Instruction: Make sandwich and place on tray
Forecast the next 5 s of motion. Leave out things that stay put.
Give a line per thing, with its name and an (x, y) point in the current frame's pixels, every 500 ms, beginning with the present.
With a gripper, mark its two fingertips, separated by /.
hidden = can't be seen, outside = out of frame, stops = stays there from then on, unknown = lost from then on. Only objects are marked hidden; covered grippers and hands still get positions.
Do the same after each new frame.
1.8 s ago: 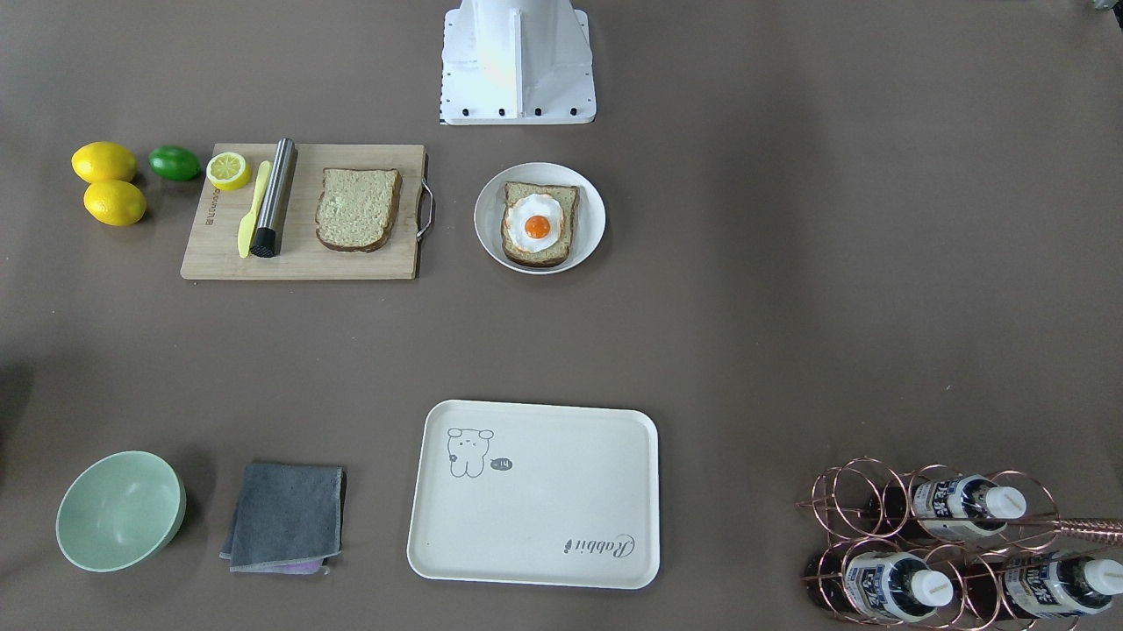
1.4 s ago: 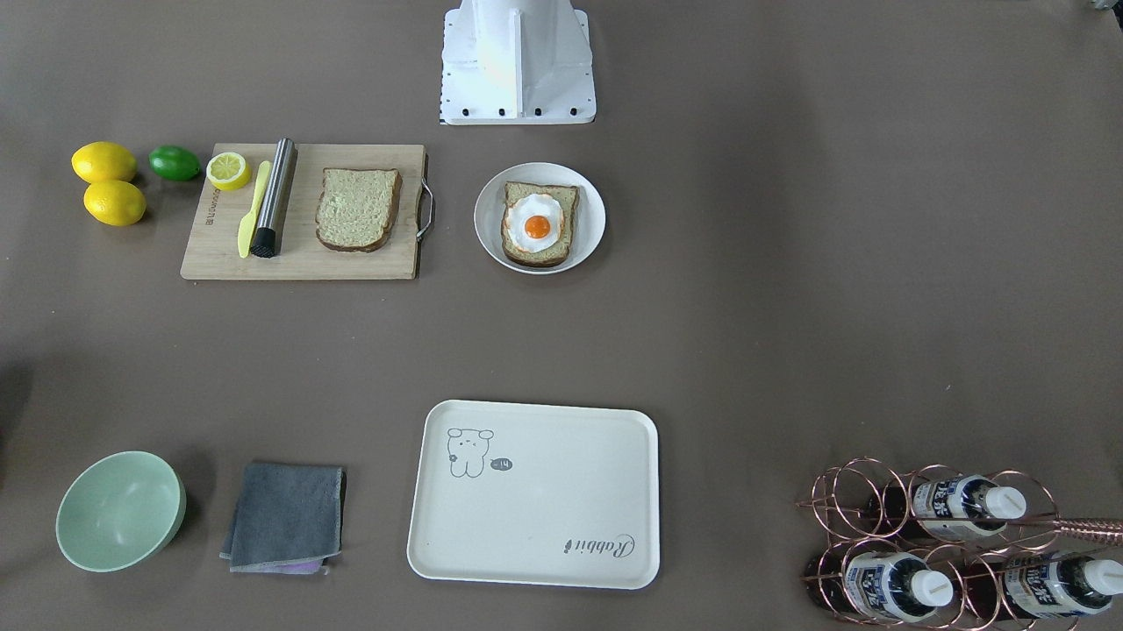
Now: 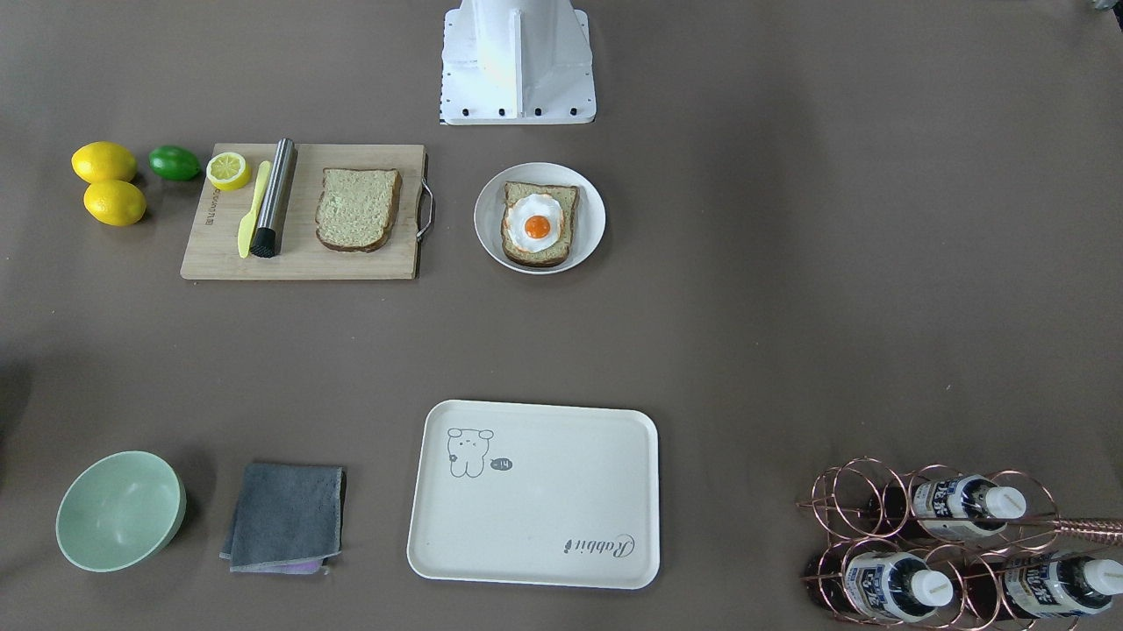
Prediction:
robot's right gripper: outside outside (90, 219)/(29, 226) (216, 197)/(163, 200) (291, 180)/(241, 186) (331, 177)/(284, 183) (350, 185)/(308, 189) (349, 190)/(310, 193) (345, 203)/(308, 204) (349, 211)/(319, 211) (342, 207)/(331, 207)

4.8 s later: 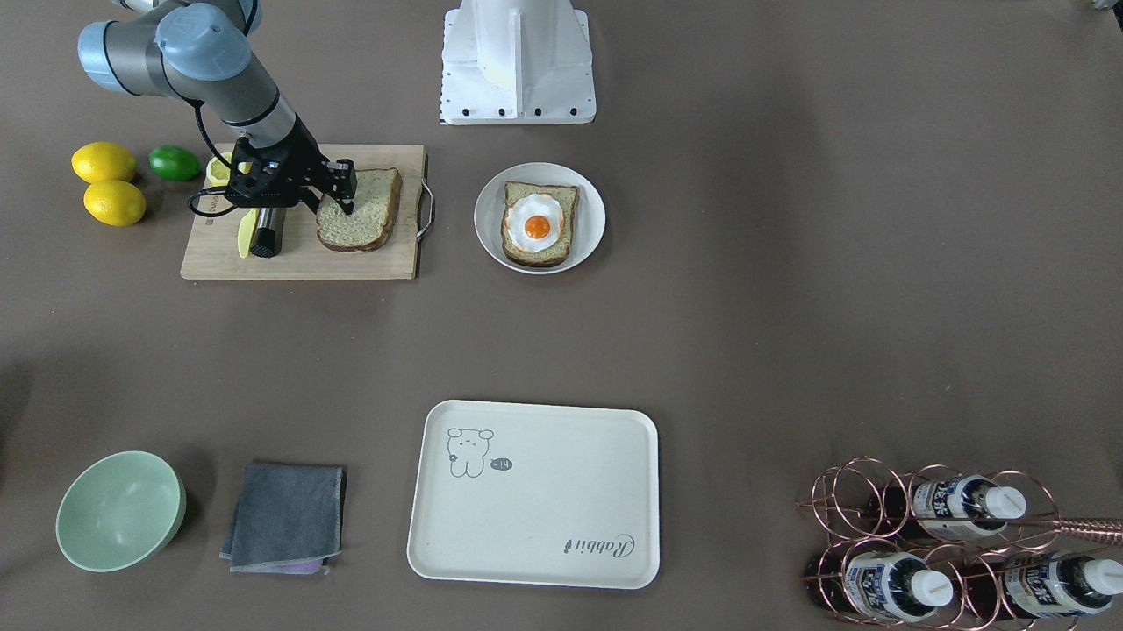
plain bread slice: (358, 209) (390, 208) (426, 205) (472, 199) (503, 204) (533, 209) stops
robot's left gripper: outside outside outside outside outside outside outside outside/(1112, 142) (1076, 189)/(1016, 180) (925, 197)/(868, 184) (804, 189)/(747, 179)
robot's right gripper: (342, 208)/(330, 208) (348, 204)/(342, 205) (411, 195)/(407, 195) (481, 183)/(477, 184) (525, 188)/(522, 189) (521, 202)/(518, 202) (516, 205)/(512, 206) (498, 192)/(462, 200) (434, 208)/(383, 214) (346, 234)/(293, 239) (201, 235)/(144, 246)

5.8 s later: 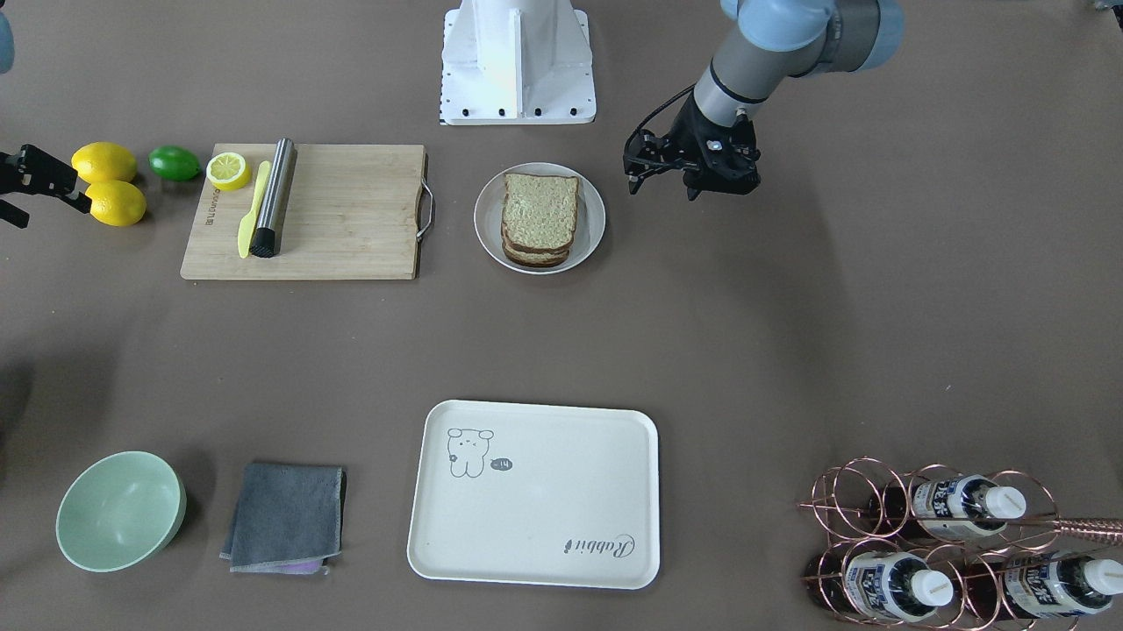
plain bread slice: (540, 212) (540, 212) (540, 212) (540, 212) (537, 212) (532, 212) (526, 212) (529, 273) (535, 361) (540, 437) (538, 461)
round white plate: (539, 217) (539, 217) (539, 217) (539, 217) (535, 218) (531, 218) (526, 219) (531, 279) (539, 364) (548, 439) (544, 463)
bread slice with fried egg: (539, 223) (539, 223) (539, 223) (539, 223) (535, 223) (531, 224) (526, 224) (529, 284) (536, 369) (543, 444) (540, 468)
robot's left gripper: (664, 206)/(613, 200) (628, 214)/(586, 208) (616, 220)/(582, 215) (608, 221)/(588, 218) (603, 221)/(590, 219) (589, 218)/(587, 217) (586, 220)/(584, 220) (584, 251)/(581, 250) (600, 340)/(598, 340) (621, 431)/(618, 431) (615, 468)/(612, 468)
robot's right gripper: (70, 202)/(11, 217) (56, 197)/outside stops

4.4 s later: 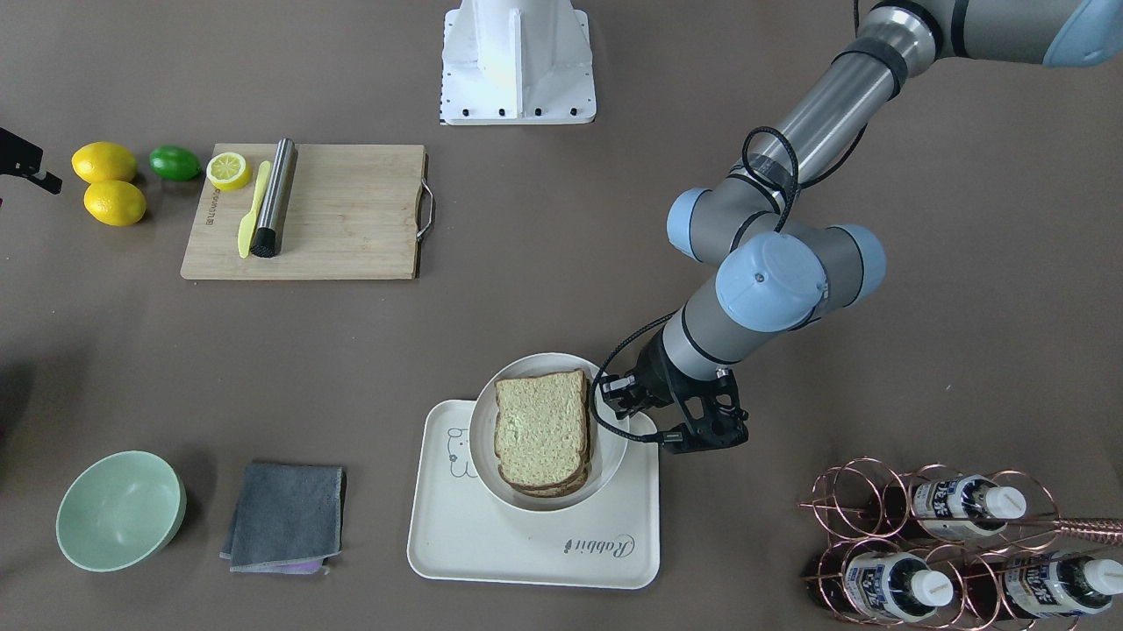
plain bread slice: (540, 429) (538, 454) (536, 478) (528, 487) stops
round white plate: (549, 431) (545, 456) (540, 481) (533, 488) stops
bread slice with fried egg: (544, 436) (541, 461) (538, 485) (530, 493) stops
robot's left gripper: (619, 412)/(616, 412) (618, 461)/(615, 462) (611, 475)/(609, 475) (599, 472)/(593, 472) (625, 447)/(566, 450) (687, 351)/(625, 351) (764, 249)/(699, 240) (880, 183)/(814, 169) (1042, 140)/(968, 124) outside/(1084, 142) outside/(1119, 165)
robot's right gripper: (55, 188)/outside (56, 189)/(0, 207) (57, 189)/(0, 207) (56, 188)/outside (55, 187)/outside (50, 190)/outside (36, 190)/outside (19, 189)/outside outside outside outside

